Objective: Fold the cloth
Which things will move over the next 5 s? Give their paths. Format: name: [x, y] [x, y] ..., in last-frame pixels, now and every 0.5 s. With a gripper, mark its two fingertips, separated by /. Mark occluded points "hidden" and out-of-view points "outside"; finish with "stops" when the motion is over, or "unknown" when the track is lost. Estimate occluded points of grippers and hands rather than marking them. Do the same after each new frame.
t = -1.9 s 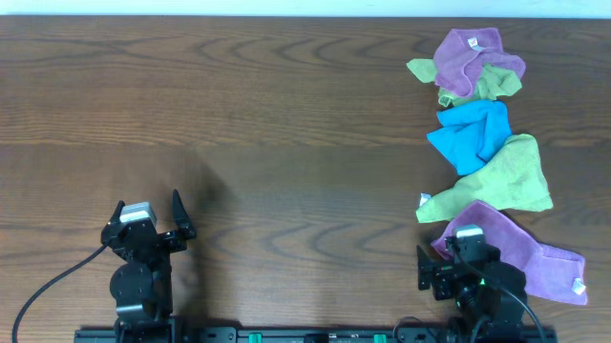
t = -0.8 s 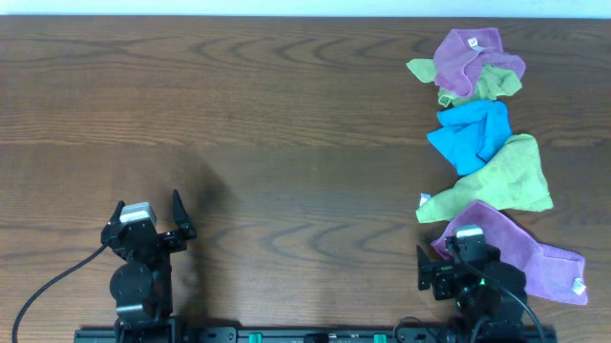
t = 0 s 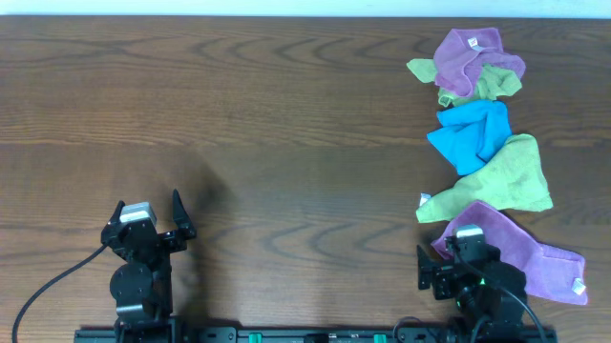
purple cloth: [507, 255] [507, 255] [507, 255] [507, 255] [507, 255] [507, 255] [507, 255] [505, 252] [470, 197] [317, 150] [312, 134]
robot's right gripper: [419, 247]/[468, 239] [428, 201]/[480, 195] [476, 194]/[510, 225] [492, 210]/[527, 249] [489, 199]/[533, 223] [465, 209]/[508, 218] [478, 207]/[487, 208] [478, 206]/[478, 206] [439, 129]/[439, 129] [352, 98]/[352, 98] [344, 70]/[344, 70]

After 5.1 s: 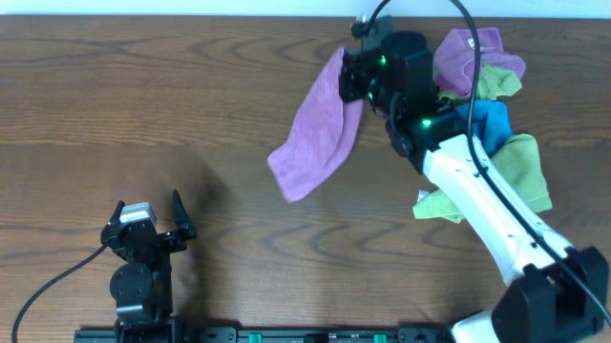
purple cloth: [320, 131] [295, 95] [311, 115] [322, 111] [295, 135] [295, 147] [309, 153] [322, 147] [331, 123] [341, 98] [322, 98]
robot's right gripper: [342, 46]/[342, 46] [295, 35]/[295, 35] [350, 79]/[350, 79] [315, 49]/[315, 49] [290, 91]/[290, 91] [329, 116]/[370, 100] [285, 161]/[305, 139] [293, 158]/[309, 140] [305, 132]/[305, 132] [365, 16]/[365, 16] [228, 175]/[243, 140]

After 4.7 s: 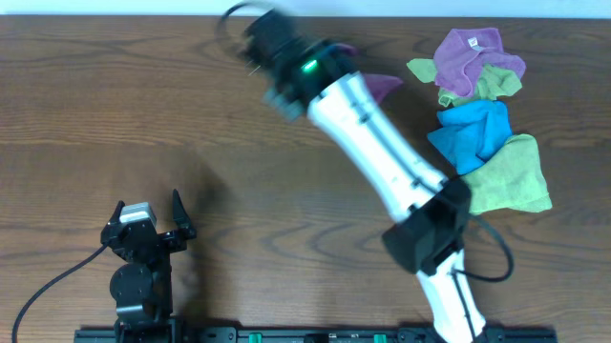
purple cloth: [351, 80] [297, 114] [268, 132] [268, 132] [268, 132] [269, 133] [267, 133] [273, 139] [276, 143] [279, 148] [281, 150]
robot's right gripper: [287, 94]/[287, 94] [250, 140]/[268, 111] [290, 128]/[307, 110] [300, 117]/[313, 103] [298, 115]/[311, 100] [309, 118]/[309, 118] [312, 128]/[312, 128] [305, 182]/[337, 162] [294, 135]/[294, 135] [307, 168]/[307, 168] [317, 180]/[317, 180]

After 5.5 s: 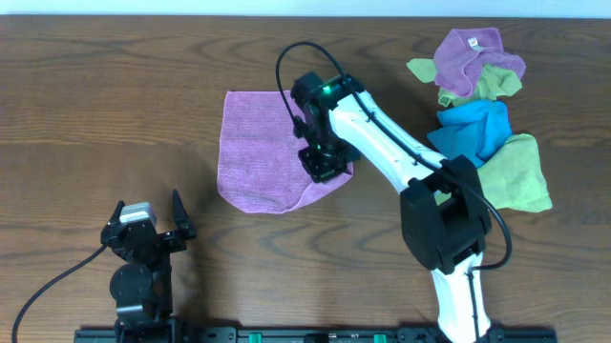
robot's left gripper: [125, 202]/[175, 192] [125, 202]/[175, 192] [125, 202]/[175, 192] [125, 202]/[175, 192] [125, 202]/[175, 192] [125, 202]/[175, 192] [148, 202]/[182, 188] [173, 201]/[198, 187] [190, 171]/[225, 160] [204, 176]/[235, 162] [213, 167]/[241, 153]
robot's right gripper: [324, 181]/[324, 181] [335, 157]/[335, 157] [341, 186]/[341, 186] [346, 199]/[346, 199] [347, 210]/[347, 210] [346, 178]/[346, 178] [345, 219]/[392, 189] [396, 248]/[450, 203] [367, 197]/[424, 168] [398, 189]/[460, 167] [393, 194]/[453, 171]

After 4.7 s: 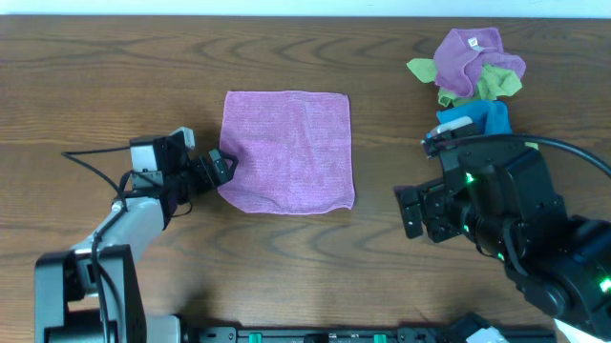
purple cloth: [285, 152] [287, 152] [292, 156] [295, 159] stops
robot's left gripper: [206, 173]/[236, 159] [223, 169]/[249, 156] [242, 199]/[262, 184] [243, 208]/[264, 192] [246, 218]/[265, 200] [233, 231]/[259, 215] [234, 229]/[260, 213] [239, 238]/[259, 226] [241, 222]/[259, 212] [244, 225]/[261, 218] [245, 229]/[259, 221]
robot's right gripper: [396, 191]/[457, 169] [393, 195]/[452, 172] [397, 199]/[457, 175] [397, 198]/[458, 174] [397, 198]/[457, 173] [379, 187]/[429, 169] [364, 203]/[390, 201] [369, 206]/[392, 211] [376, 206]/[391, 213] [358, 199]/[369, 204] [363, 193]/[364, 194]

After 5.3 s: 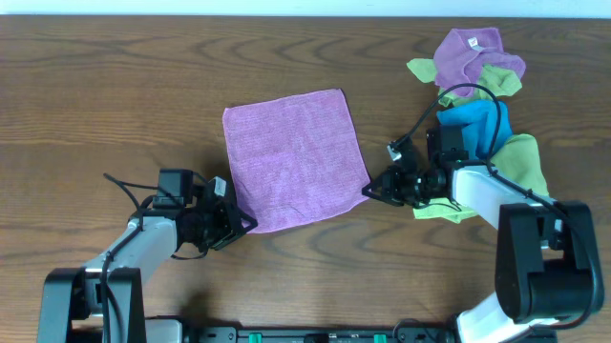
purple cloth: [295, 160] [294, 158] [291, 142] [290, 133] [289, 124] [288, 119] [286, 119] stops
robot's left gripper: [246, 230]/[256, 224] [253, 219]/[253, 219] [255, 174]/[255, 174] [230, 135]/[230, 135] [230, 113]/[230, 113] [226, 102]/[227, 102] [225, 104]/[225, 104] [228, 128]/[229, 127] [230, 135]/[232, 134] [217, 137]/[245, 126] [221, 109]/[229, 107]
robot's right gripper: [364, 192]/[364, 192] [363, 192]/[363, 192] [343, 160]/[343, 160] [339, 125]/[339, 125] [330, 88]/[330, 88] [332, 82]/[332, 82] [335, 89]/[335, 89] [341, 107]/[341, 107] [340, 114]/[347, 115] [329, 112]/[359, 114] [347, 92]/[347, 92]

